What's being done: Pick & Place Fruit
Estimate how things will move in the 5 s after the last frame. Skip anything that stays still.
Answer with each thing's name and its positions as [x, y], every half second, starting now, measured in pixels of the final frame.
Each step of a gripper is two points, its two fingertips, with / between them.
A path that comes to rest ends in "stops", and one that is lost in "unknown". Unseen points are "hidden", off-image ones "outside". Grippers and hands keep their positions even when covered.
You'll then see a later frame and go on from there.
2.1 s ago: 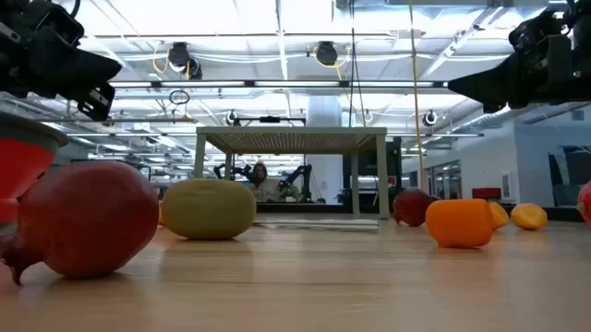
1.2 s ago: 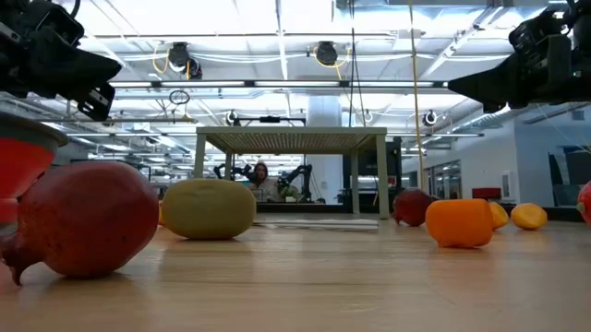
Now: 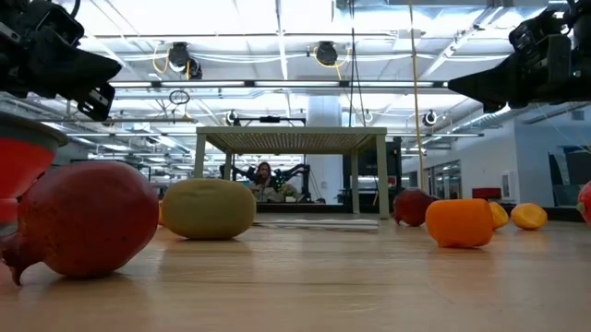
robot's left gripper: [117, 67]/[115, 65] [123, 63]/[120, 60] [135, 20]/[134, 17] [163, 22]/[163, 19] [113, 49]/[114, 49] outside outside outside outside outside outside

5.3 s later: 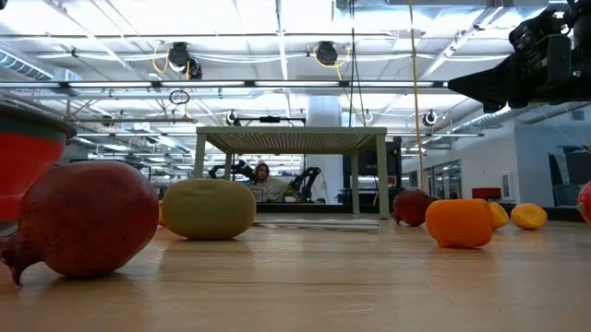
red collapsible bowl with grey rim: [11, 166] [9, 139] [59, 24] [139, 0] hidden hidden hidden [266, 0] [276, 38] [277, 68] [268, 83]
robot's left gripper: outside outside outside outside outside outside outside [236, 0]/outside [236, 51]/[236, 51] [237, 77]/[237, 77] [223, 77]/[223, 77]

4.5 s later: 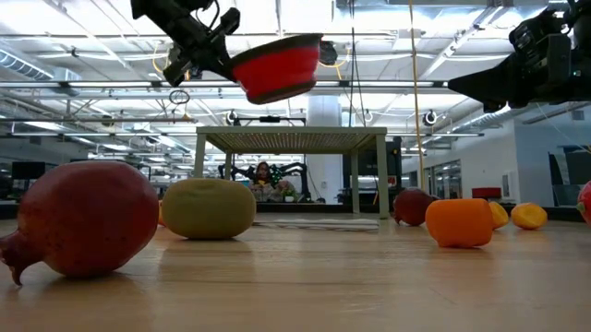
red collapsible bowl with grey rim: [277, 68] [268, 83] [259, 97] [257, 89] [256, 98] [256, 105] stops
robot's left gripper: [237, 77]/[237, 77] [223, 77]/[223, 77] [218, 92]/[218, 92] [222, 88]/[222, 88] [218, 103]/[219, 103] [217, 107]/[218, 107] [217, 108]/[219, 106] [215, 109]/[221, 104] [205, 115]/[224, 102] [195, 103]/[214, 88] [165, 65]/[184, 53]

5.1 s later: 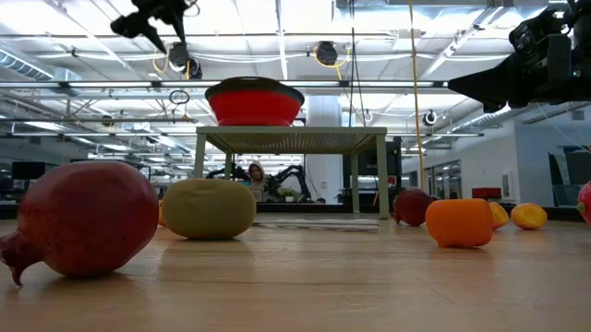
robot's left gripper: [163, 54]/[180, 43] [166, 27]/[170, 23] outside outside outside [162, 16]/[162, 16] [145, 37]/[145, 36] [125, 42]/[124, 42] [112, 50]/[112, 50] [109, 58]/[109, 58] [109, 55]/[109, 55]
robot's right gripper: [447, 101]/[447, 101] [447, 101]/[447, 101] [447, 101]/[447, 101] [447, 101]/[447, 101] [447, 101]/[447, 101] [447, 102]/[447, 102] [439, 62]/[439, 62] [417, 51]/[417, 51] [420, 44]/[420, 44] [444, 52]/[444, 52] [505, 58]/[505, 58]

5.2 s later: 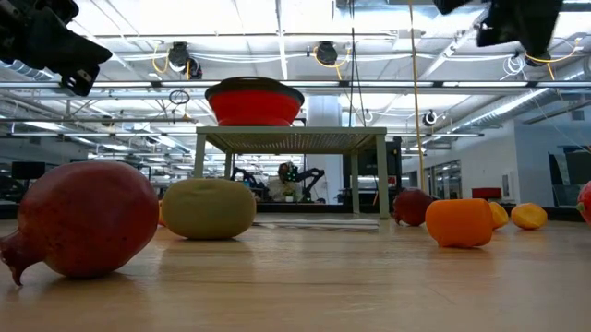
robot's right gripper: [544, 62]/[544, 62] outside outside outside outside outside outside outside outside outside [516, 90]/[528, 113]

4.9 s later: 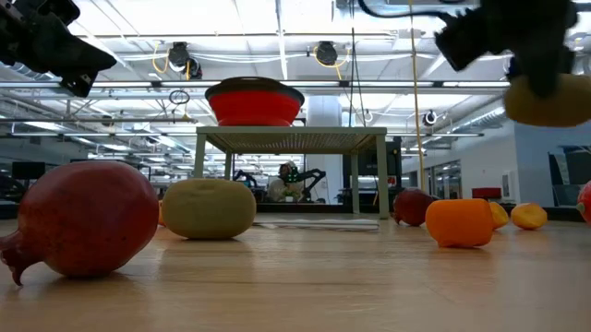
brown kiwi: [551, 100] [385, 30] [319, 0] [314, 0] [308, 5] [303, 5] [305, 0] [313, 12] [304, 24] [276, 44] [260, 66]
robot's right gripper: [538, 98]/[547, 117] [360, 8]/[377, 54] outside/[308, 2] outside/[306, 4] outside/[300, 4] outside outside [309, 2]/[320, 19] [296, 7]/[308, 24] [264, 33]/[275, 50] [253, 66]/[265, 81]

